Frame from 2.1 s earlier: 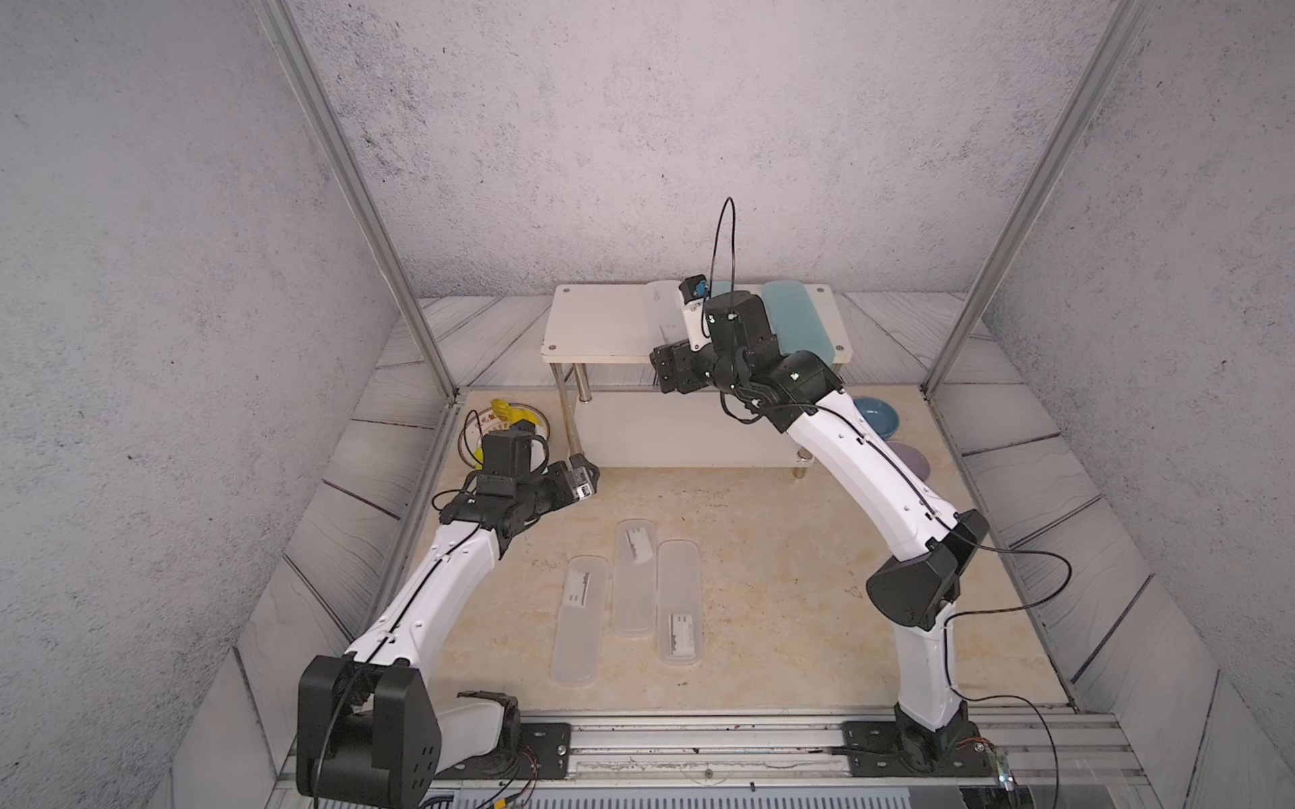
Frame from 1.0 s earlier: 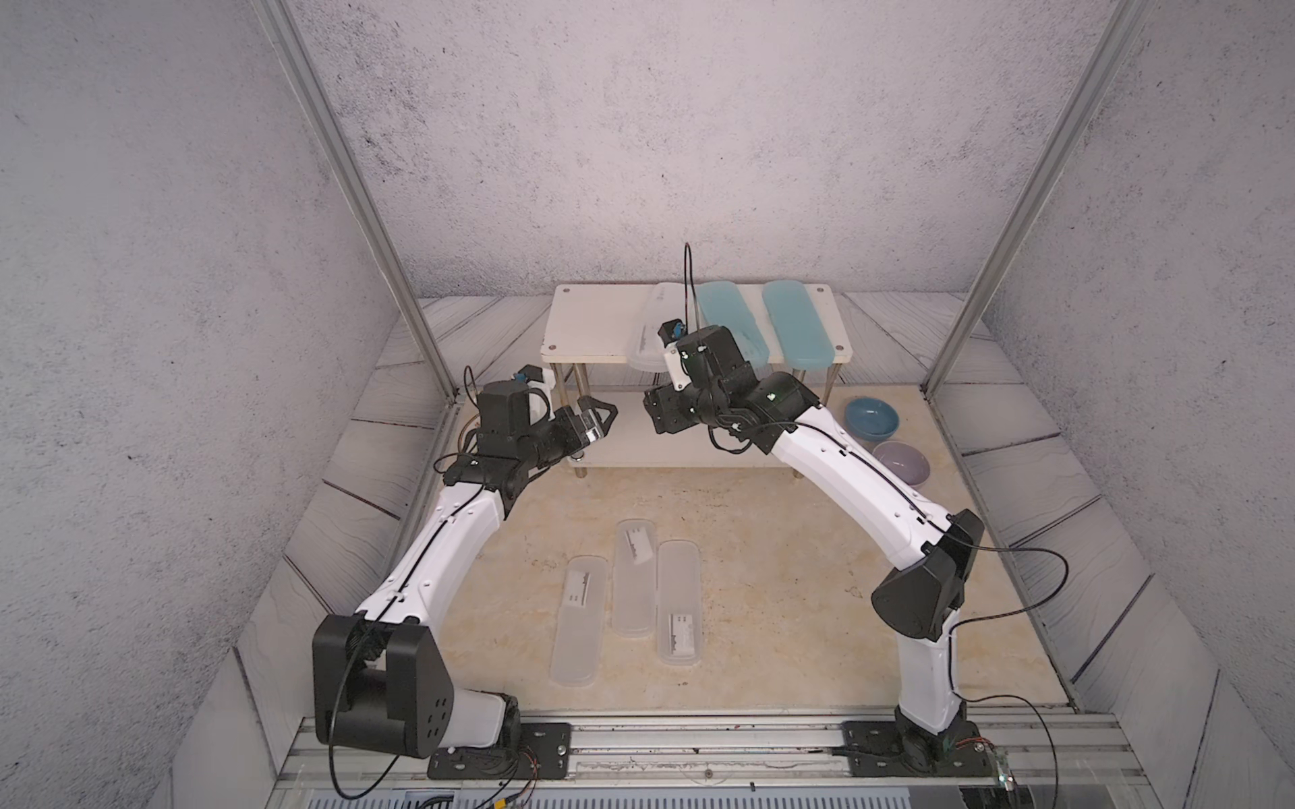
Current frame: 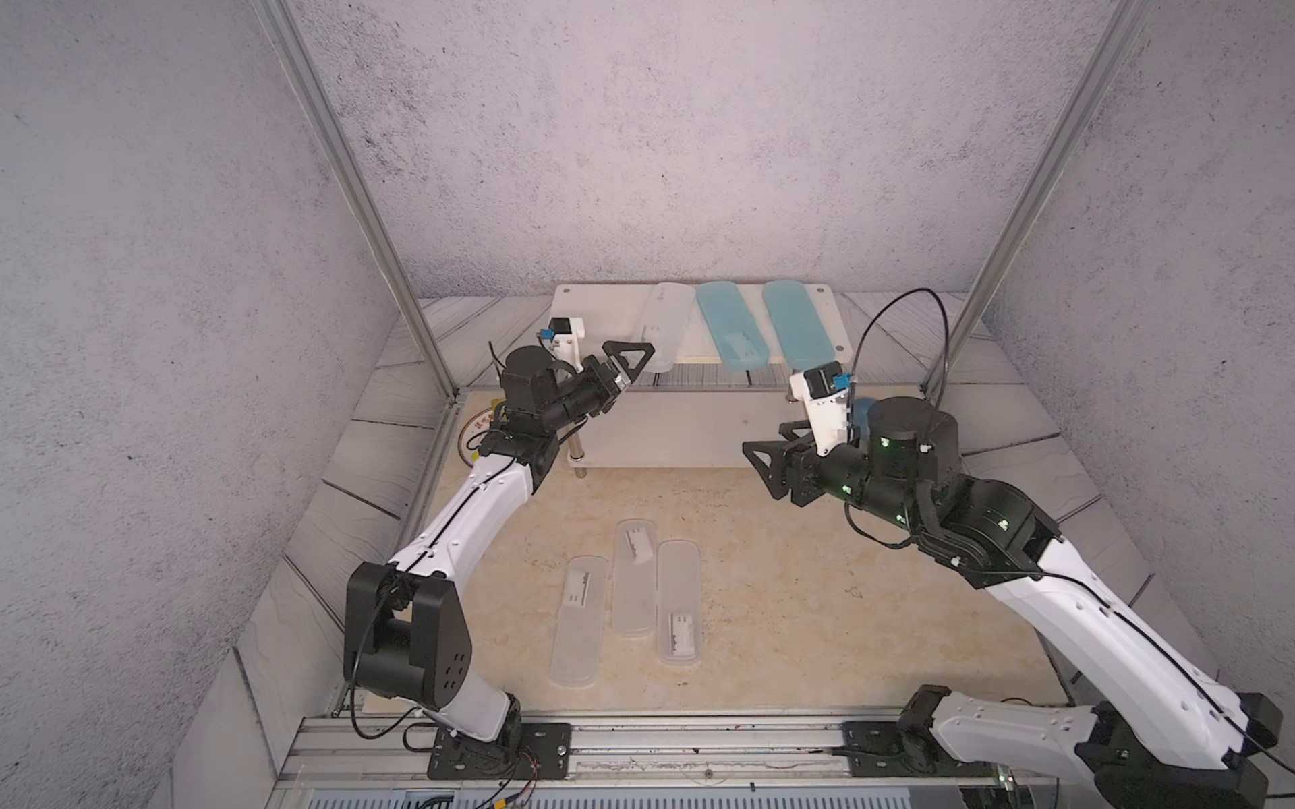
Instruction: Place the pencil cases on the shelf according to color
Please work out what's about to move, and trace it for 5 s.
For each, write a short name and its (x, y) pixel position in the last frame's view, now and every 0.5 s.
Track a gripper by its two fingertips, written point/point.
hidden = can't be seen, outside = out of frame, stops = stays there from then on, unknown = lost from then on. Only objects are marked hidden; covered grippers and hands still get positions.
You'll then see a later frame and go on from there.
clear pencil case: (664, 328) (664, 328) (670, 316) (664, 324) (629, 380) (620, 445) (627, 474) (626, 452) (627, 439) stops
robot's left gripper: (633, 371)/(651, 347) (640, 363)/(656, 341) (646, 364)/(656, 349) (643, 357)/(647, 352) (611, 413)/(616, 410) (594, 515)/(601, 512) (613, 498)/(619, 495) (612, 475)/(618, 471) (621, 455)/(627, 451) (597, 483)/(634, 462) (578, 484)/(622, 473)
robot's right gripper: (743, 446)/(780, 429) (768, 472)/(803, 455) (774, 485)/(808, 470) (774, 490)/(807, 476) (774, 492)/(806, 479) (779, 492)/(812, 478) (782, 502)/(813, 489) (785, 514)/(817, 501) (783, 519)/(815, 505) (775, 518)/(813, 503) (762, 529)/(798, 514)

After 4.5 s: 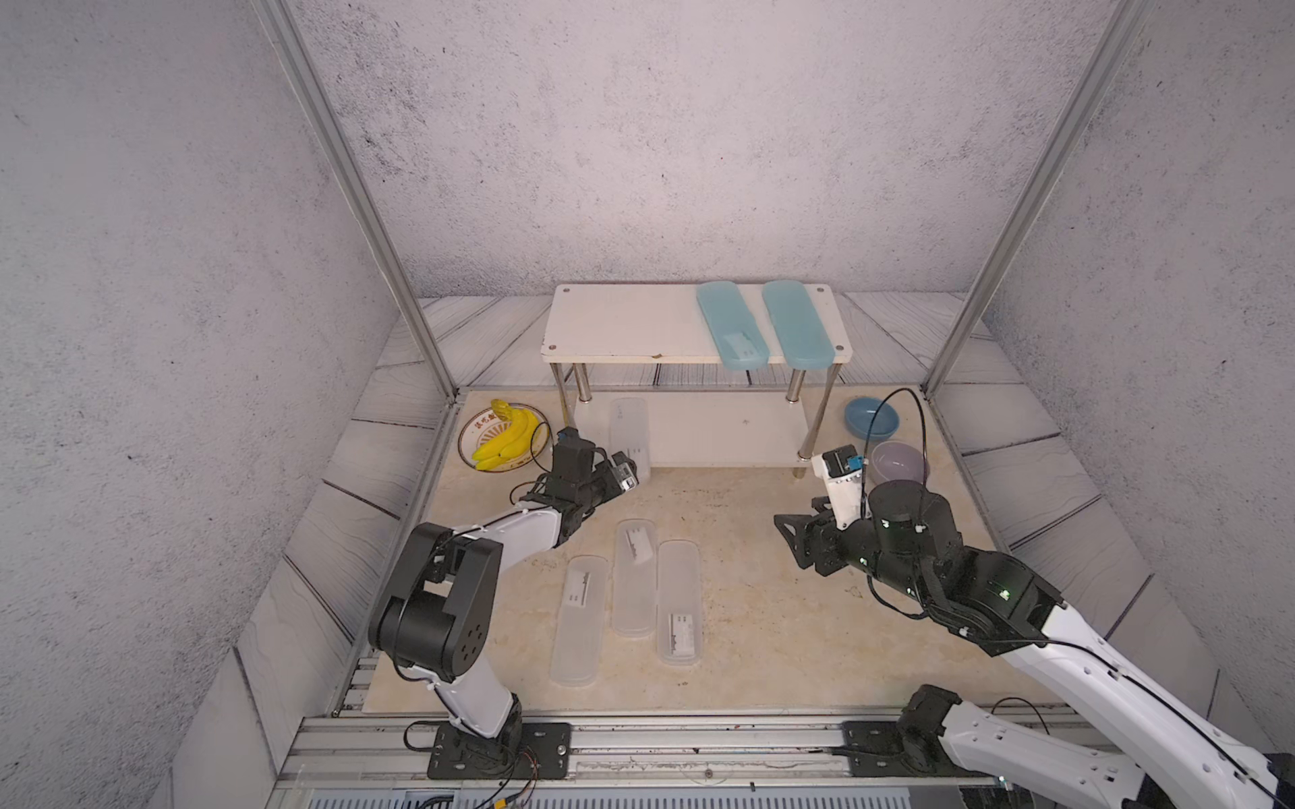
clear pencil case: (680, 601) (680, 601) (680, 601) (680, 601) (680, 601) (680, 601) (680, 601) (680, 601) (680, 601) (690, 600) (720, 595)
robot's left gripper: (598, 483)/(634, 463) (581, 480)/(624, 468) (541, 496)/(586, 476) stops
robot's right gripper: (775, 519)/(813, 503) (764, 526)/(800, 511) (719, 561)/(741, 561) (654, 518)/(664, 522) (623, 497)/(628, 499) (609, 480)/(615, 483) (639, 515)/(664, 525) (687, 589)/(723, 594) (661, 613)/(711, 606) (671, 621)/(721, 609) (717, 624)/(767, 612)

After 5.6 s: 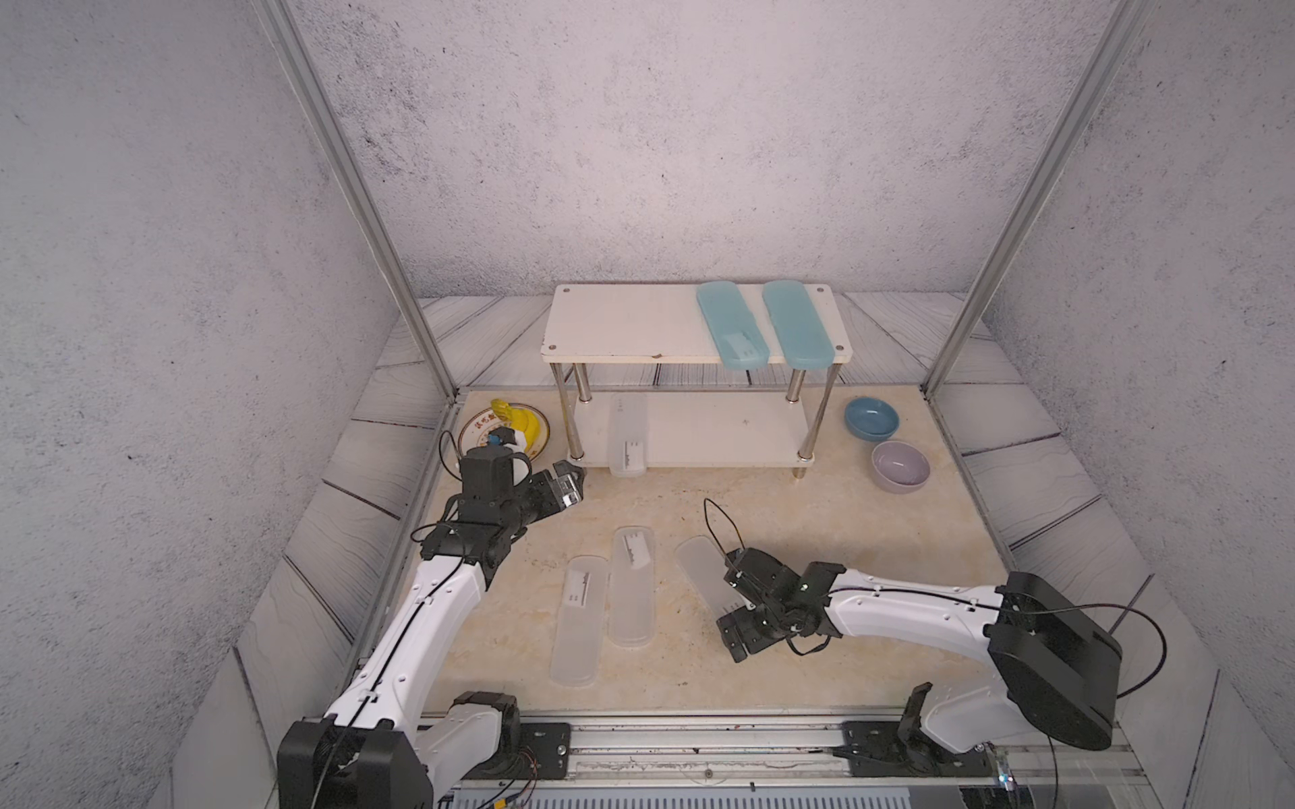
clear pencil case: (718, 589) (720, 591) (720, 591) (734, 570) (725, 502) (693, 463) (678, 445) stops
robot's right gripper: (725, 642)/(771, 618) (727, 646)/(771, 622) (731, 642)/(769, 622) (744, 627)/(782, 612) (724, 558)/(765, 552) (683, 509)/(720, 510) (663, 484)/(699, 488) (659, 484)/(703, 489) (677, 502)/(722, 508) (693, 521)/(724, 523) (679, 507)/(693, 507)

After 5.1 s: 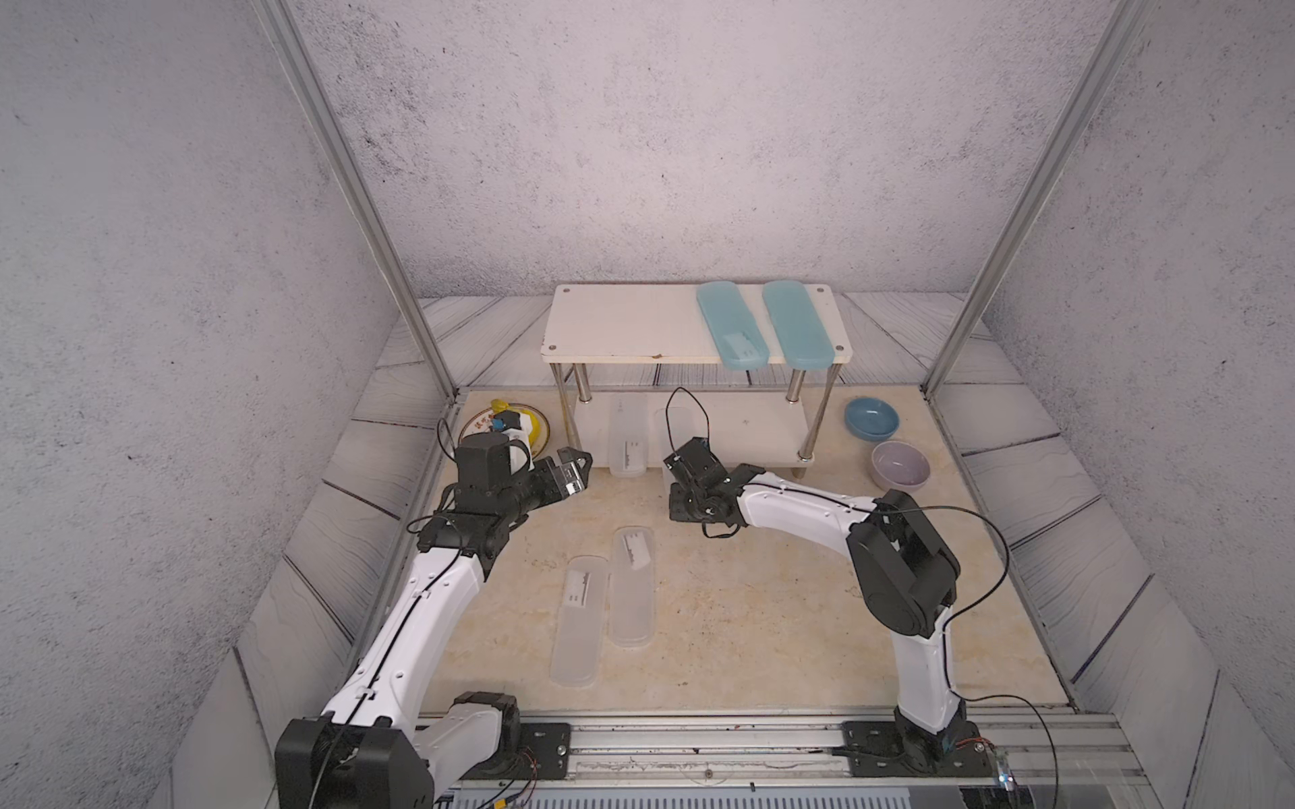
clear pencil case: (631, 587) (631, 587) (631, 587) (631, 587) (631, 587) (630, 586) (651, 578) (678, 564) stops
robot's left gripper: (549, 473)/(590, 457) (549, 473)/(591, 457) (551, 475)/(592, 459) (556, 495)/(594, 474) (540, 504)/(580, 480) stops
robot's right gripper: (679, 504)/(692, 505) (669, 479)/(682, 479) (672, 498)/(698, 496) (672, 555)/(716, 548) (623, 598)/(673, 585) (605, 616)/(654, 597) (661, 610)/(710, 596) (688, 605)/(731, 578) (689, 614)/(724, 577) (689, 618)/(724, 584) (695, 608)/(727, 586)

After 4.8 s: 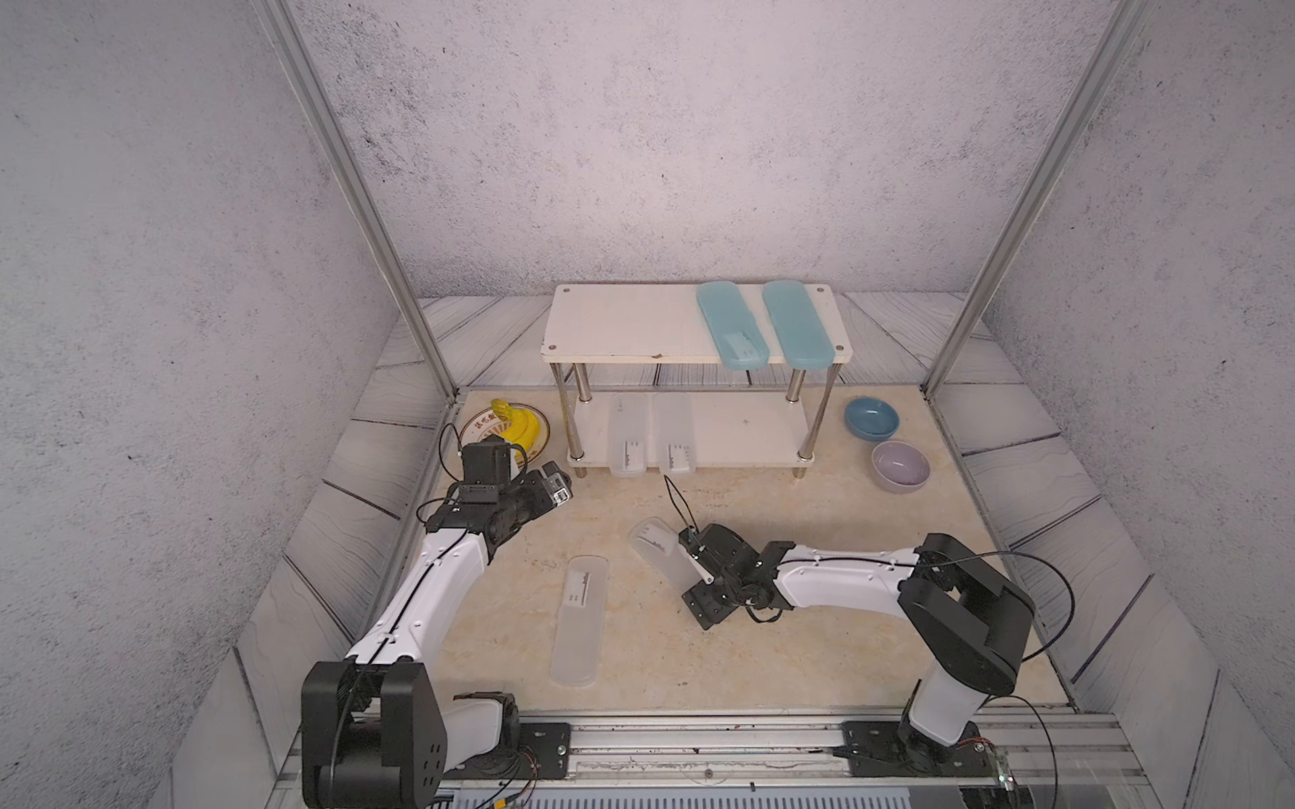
clear pencil case: (676, 564) (702, 550) (743, 502) (727, 456) (716, 439) (719, 448) (720, 452) (720, 450) (716, 433) stops
robot's left gripper: (529, 504)/(569, 478) (530, 504)/(570, 478) (531, 502)/(571, 478) (533, 502)/(573, 478) (536, 501)/(576, 476) (537, 501)/(577, 476) (538, 501)/(577, 476) (538, 501)/(578, 476) (543, 505)/(581, 480) (546, 507)/(587, 484) (558, 554)/(603, 533)
robot's right gripper: (690, 609)/(723, 583) (715, 598)/(751, 579) (743, 550)/(783, 543) (720, 498)/(759, 498) (703, 479)/(749, 480) (719, 484)/(769, 486) (749, 526)/(773, 527) (728, 510)/(739, 511) (716, 482)/(727, 483) (713, 504)/(752, 506) (736, 555)/(777, 554)

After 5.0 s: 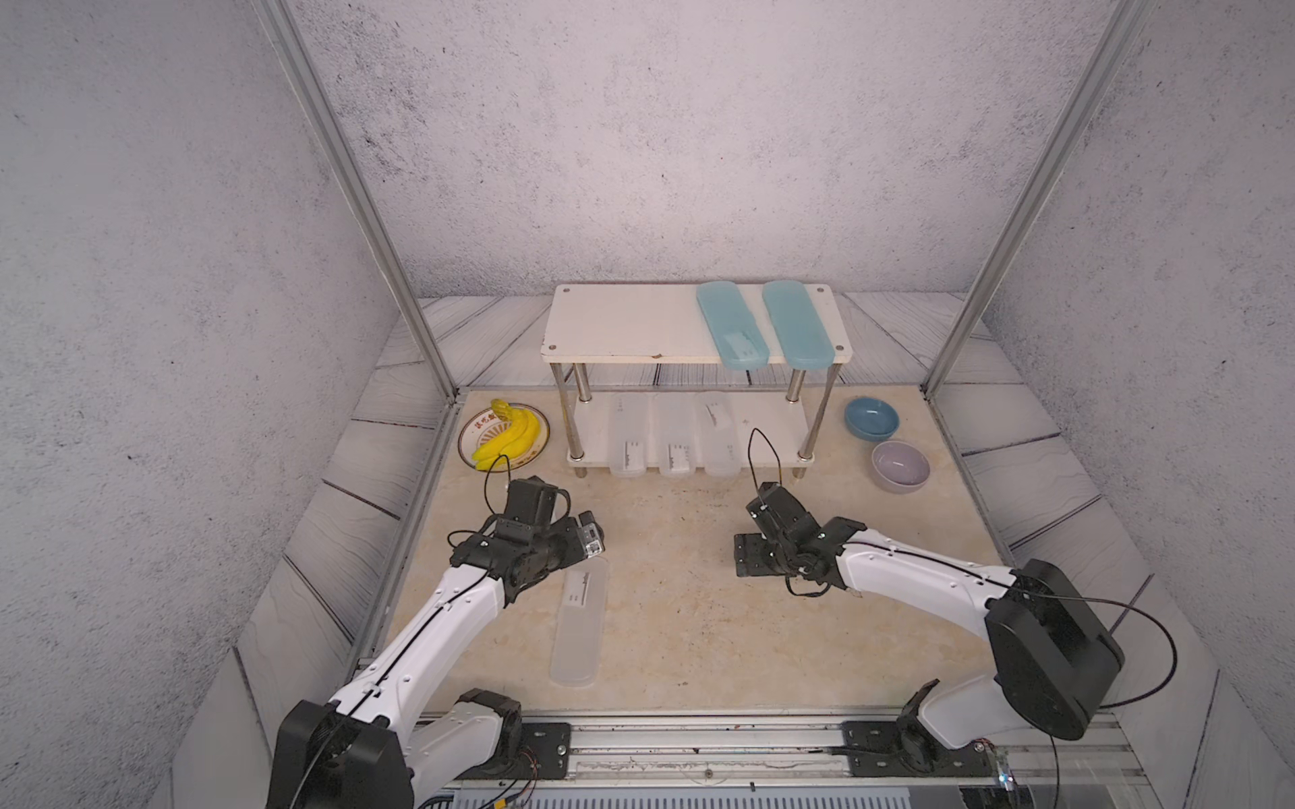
clear pencil case: (579, 619) (580, 619) (595, 617) (647, 600) (668, 593) (668, 593) (687, 588) (695, 584) (698, 581) (700, 578) (713, 561)
robot's left gripper: (558, 554)/(603, 533) (561, 601)/(607, 575) (577, 623)/(623, 597) (644, 582)/(692, 566) (571, 543)/(616, 519) (535, 533)/(581, 508) (539, 528)/(586, 506) stops
robot's right gripper: (736, 555)/(777, 554) (753, 574)/(795, 570) (760, 576)/(803, 572) (771, 570)/(817, 568) (708, 602)/(753, 593) (651, 613)/(697, 597) (662, 614)/(711, 596) (693, 608)/(740, 586) (704, 630)/(745, 599) (706, 626)/(744, 599) (722, 615)/(759, 595)

